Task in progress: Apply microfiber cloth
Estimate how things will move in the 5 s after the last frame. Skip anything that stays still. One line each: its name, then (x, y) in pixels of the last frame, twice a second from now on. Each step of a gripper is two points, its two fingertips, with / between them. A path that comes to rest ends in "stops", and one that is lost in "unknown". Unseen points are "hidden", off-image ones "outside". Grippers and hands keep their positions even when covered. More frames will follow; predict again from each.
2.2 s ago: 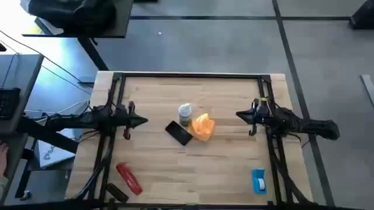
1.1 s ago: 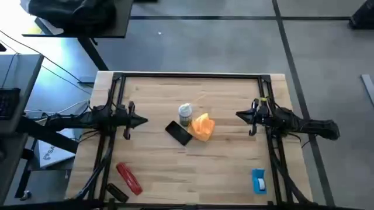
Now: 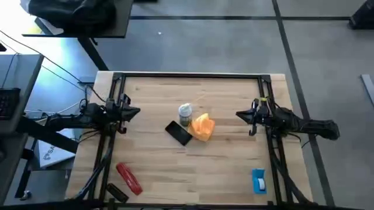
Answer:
black smartphone: (179, 133) (179, 133) (179, 133) (179, 133) (179, 133) (179, 133) (180, 138) (182, 150) (183, 156) (183, 157) (180, 151)
left gripper: (140, 109)/(140, 110) (141, 103)/(141, 105) (144, 112)/(144, 114) (147, 131)/(147, 132) (147, 137)/(147, 138) (149, 138)/(149, 140) (153, 135)/(153, 136) (160, 134)/(160, 136) (169, 135)/(169, 137) (172, 136)/(172, 139) (174, 138)/(173, 141)
right gripper: (236, 113)/(236, 114) (237, 111)/(237, 113) (240, 103)/(240, 104) (206, 124)/(206, 125) (195, 134)/(191, 137) (188, 138)/(183, 141) (188, 140)/(184, 143) (191, 151)/(188, 155) (194, 159)/(191, 162) (192, 161)/(190, 163) (188, 155)/(185, 158)

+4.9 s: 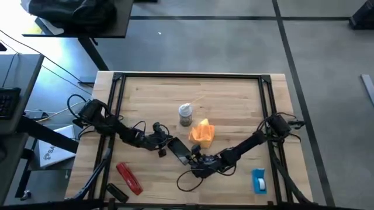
black smartphone: (180, 151) (178, 151) (178, 151) (179, 151) (180, 150) (180, 150) (181, 149) (181, 147) (181, 137) (187, 132) (189, 138)
left gripper: (174, 138)/(173, 141) (174, 138)/(173, 141) (174, 138)/(173, 141) (174, 138)/(173, 141) (174, 138)/(173, 141) (174, 138)/(173, 141) (173, 138)/(172, 141) (168, 139)/(167, 142) (162, 135)/(162, 139) (165, 135)/(165, 140) (178, 141)/(179, 149)
right gripper: (188, 155)/(186, 157) (186, 156)/(183, 158) (184, 155)/(182, 157) (188, 152)/(184, 157) (190, 151)/(185, 157) (189, 151)/(185, 157) (187, 150)/(184, 155) (185, 146)/(183, 151) (180, 135)/(179, 138) (186, 130)/(187, 134) (187, 137)/(189, 140)

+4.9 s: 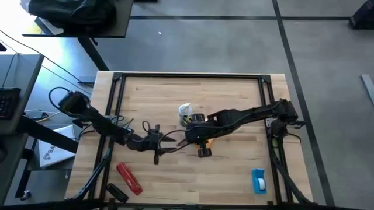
black smartphone: (189, 138) (189, 139) (188, 141) (185, 143) (175, 143) (170, 143) (171, 143) (172, 143) (170, 142) (170, 141) (173, 133)
left gripper: (176, 141)/(177, 149) (182, 141)/(185, 150) (185, 143)/(186, 148) (184, 144)/(184, 147) (174, 143)/(174, 147) (168, 142)/(168, 146) (170, 140)/(170, 145) (171, 139)/(172, 144) (169, 139)/(169, 144) (168, 138)/(169, 144) (159, 139)/(160, 146)
right gripper: (188, 136)/(189, 140) (187, 137)/(189, 141) (187, 138)/(189, 144) (186, 138)/(188, 146) (177, 136)/(178, 142) (167, 136)/(170, 143) (160, 135)/(165, 144) (157, 134)/(164, 144) (156, 135)/(162, 143) (156, 137)/(159, 141) (162, 130)/(163, 133)

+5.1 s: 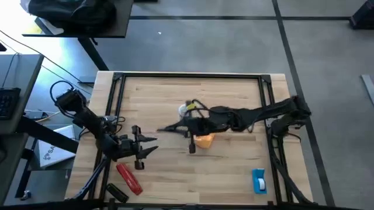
black smartphone: (174, 131) (198, 113) (205, 113) (204, 109) (202, 109) (200, 110) (199, 111) (198, 111) (210, 104) (220, 88) (216, 89)
small bottle with white cap: (185, 115) (185, 115) (185, 115) (185, 115) (186, 116) (186, 118) (186, 121) (187, 125) stops
left gripper: (157, 139)/(158, 146) (159, 117)/(161, 122) (171, 105)/(173, 110) (176, 107)/(177, 113) (179, 112)/(180, 118) (178, 112)/(179, 118) (178, 115)/(179, 122) (180, 123)/(180, 130) (176, 125)/(176, 132) (176, 103)/(178, 109) (184, 107)/(184, 113)
right gripper: (164, 128)/(164, 131) (190, 109)/(190, 113) (199, 110)/(198, 112) (195, 104)/(194, 106) (192, 105)/(191, 107) (191, 107)/(191, 110) (191, 108)/(190, 111) (189, 108)/(188, 110) (201, 101)/(200, 103) (212, 82)/(210, 84) (206, 84)/(205, 86)

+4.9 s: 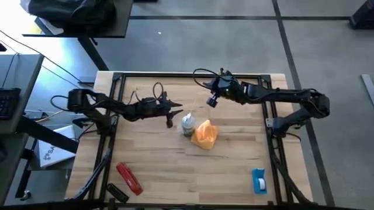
black smartphone: (216, 88) (217, 93) (213, 97) (207, 86) (200, 89) (196, 92) (193, 94) (190, 94) (188, 96) stops
small bottle with white cap: (188, 125) (188, 129) (189, 136) stops
left gripper: (183, 105)/(183, 110) (188, 117)/(186, 122) (181, 125)/(181, 130) (178, 113)/(178, 119) (189, 111)/(189, 117) (192, 117)/(192, 122) (191, 119)/(191, 123) (191, 121)/(191, 123) stops
right gripper: (206, 83)/(205, 85) (207, 88)/(206, 90) (203, 93)/(202, 96) (197, 82)/(196, 84) (191, 84)/(190, 86) (187, 86)/(187, 89) (184, 88)/(184, 91) (183, 89)/(183, 91) stops

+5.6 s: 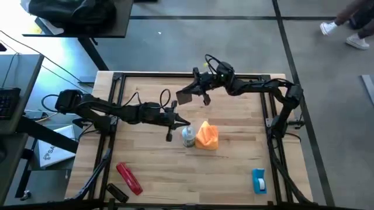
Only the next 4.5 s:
black smartphone: (185, 97) (185, 96) (187, 90) (185, 93) (186, 104) (185, 110) (186, 107) (188, 101) (189, 101) (190, 97)
left gripper: (191, 123)/(191, 124) (191, 123)/(191, 124) (191, 123)/(191, 124) (191, 123)/(191, 125) (191, 124)/(191, 126) (191, 123)/(191, 124) (191, 121)/(191, 123) (189, 119)/(189, 121) (183, 113)/(183, 115) (172, 103)/(172, 104)
right gripper: (181, 91)/(182, 93) (182, 88)/(183, 90) (185, 82)/(186, 85) (183, 85)/(183, 87) (179, 97)/(180, 100) (177, 104)/(178, 106) (177, 102)/(178, 105) (177, 99)/(178, 101) (179, 98)/(180, 101) (180, 96)/(181, 98)

